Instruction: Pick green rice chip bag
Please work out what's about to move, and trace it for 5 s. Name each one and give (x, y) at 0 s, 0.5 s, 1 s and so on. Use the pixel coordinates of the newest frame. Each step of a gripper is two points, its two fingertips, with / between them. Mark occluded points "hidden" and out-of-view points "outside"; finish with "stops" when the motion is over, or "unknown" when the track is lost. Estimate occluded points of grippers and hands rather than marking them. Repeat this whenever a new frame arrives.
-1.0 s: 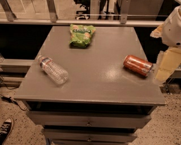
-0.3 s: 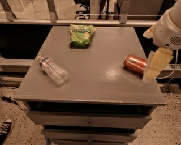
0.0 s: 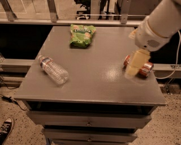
green rice chip bag: (82, 36) (82, 36) (82, 36) (82, 36) (82, 36) (82, 36) (82, 35) (82, 35) (82, 34) (85, 30) (88, 25)
robot gripper: (128, 77)/(130, 37) (108, 68)/(114, 32) (95, 60)/(104, 28) (95, 60)/(104, 28) (90, 57)/(101, 29) (83, 52)/(94, 30) (80, 49)/(90, 31) (79, 47)/(87, 33) (79, 44)/(85, 36) (82, 39)/(87, 32) (85, 34)/(89, 28)

